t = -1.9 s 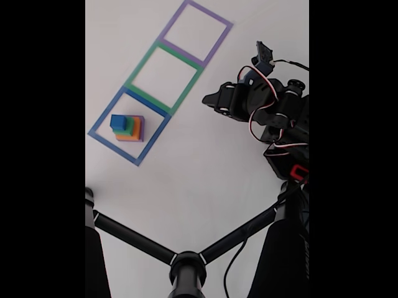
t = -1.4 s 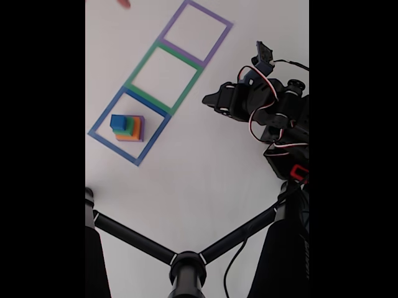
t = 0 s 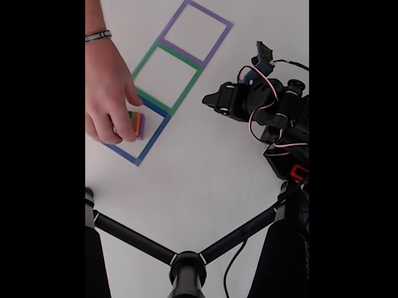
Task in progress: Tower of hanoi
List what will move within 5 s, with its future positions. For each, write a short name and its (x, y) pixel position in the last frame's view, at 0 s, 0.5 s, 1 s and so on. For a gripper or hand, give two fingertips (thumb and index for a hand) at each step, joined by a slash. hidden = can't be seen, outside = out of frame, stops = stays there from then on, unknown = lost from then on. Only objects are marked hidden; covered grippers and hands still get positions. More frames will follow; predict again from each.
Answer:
small blue cube: hidden (123, 114) (124, 114) (126, 114) (124, 113) (125, 114) (171, 41) (194, 15) (199, 13) stops
green block: (125, 120) (126, 119) (127, 118) (127, 117) (126, 117) (126, 118) (172, 46) (195, 21) (199, 18) stops
orange block: (129, 124) (129, 124) (129, 124) (129, 124) (127, 124) (128, 124) (174, 51) (195, 27) (198, 25) stops
large purple block: (131, 127) (131, 127) (131, 127) (131, 127) (131, 127) (131, 127) (175, 55) (195, 33) (197, 31) stops
human hand: (139, 104)/(132, 139) (132, 105)/(130, 134) (131, 106)/(129, 133) (134, 107)/(130, 135) (128, 107)/(126, 137) (126, 107)/(129, 140) (171, 33)/(171, 66) (193, 10)/(187, 42) (201, 6)/(191, 32) (204, 4)/(194, 22) (200, 1)/(191, 12)

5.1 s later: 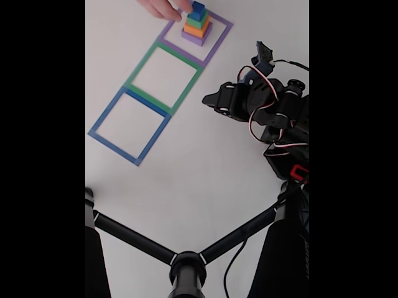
black robot gripper: (203, 101)/(205, 102) (203, 101)/(205, 102) (203, 101)/(205, 102) (203, 101)/(205, 102) (203, 101)/(205, 102) (203, 101)/(205, 102) (200, 110)/(201, 112) (185, 94)/(188, 92) (183, 73)/(186, 71) (181, 51)/(184, 49) (198, 31)/(201, 29)

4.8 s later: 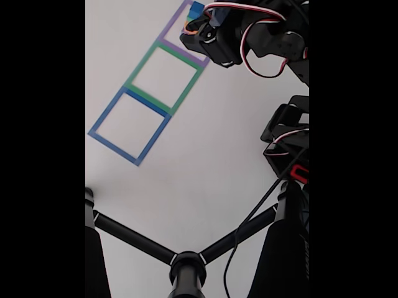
black robot gripper: (180, 38)/(183, 36) (225, 21)/(228, 19) (221, 19)/(233, 11) (205, 19)/(229, 5) (191, 19)/(226, 1) (189, 18)/(224, 0) (180, 20)/(213, 0) (176, 17)/(208, 0) (176, 18)/(206, 1) (176, 18)/(203, 2) (180, 17)/(201, 3)

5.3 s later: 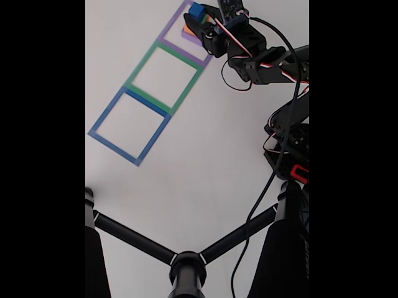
small blue cube: (197, 11) (195, 11) (193, 12) hidden (194, 10) (187, 40) (178, 68) (173, 71) (172, 74) stops
black robot gripper: (185, 14)/(200, 5) (186, 13)/(199, 5) (181, 9)/(194, 4) (180, 6)/(193, 2) (186, 22)/(199, 11) (179, 49)/(192, 38) (170, 75)/(182, 61) (165, 76)/(175, 63) (164, 78)/(174, 66) (163, 78)/(172, 66) (161, 78)/(170, 65)

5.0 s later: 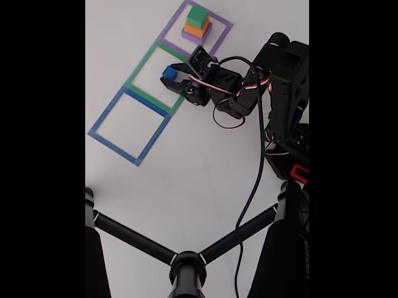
black robot gripper: (161, 78)/(170, 65) (157, 71)/(167, 57) (192, 45)/(198, 38) (244, 7)/(248, 5) (244, 8)/(248, 6) (216, 15)/(241, 2) (196, 20)/(228, 3) (189, 23)/(221, 6) (183, 27)/(214, 8) (178, 25)/(209, 6) (178, 25)/(206, 7)

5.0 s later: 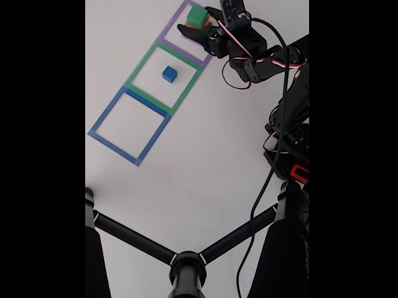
green block: (198, 17) (198, 17) (196, 15) (195, 14) (199, 12) (202, 10) (195, 26) (169, 72) (149, 104) (137, 113) (137, 119)
black robot gripper: (178, 25)/(206, 7) (182, 22)/(205, 8) (186, 19)/(204, 9) (185, 19)/(203, 9) (189, 19)/(207, 8) (193, 19)/(211, 6) (186, 38)/(203, 20) (163, 85)/(175, 59) (144, 115)/(151, 90) (132, 124)/(138, 102) (133, 129)/(139, 109)

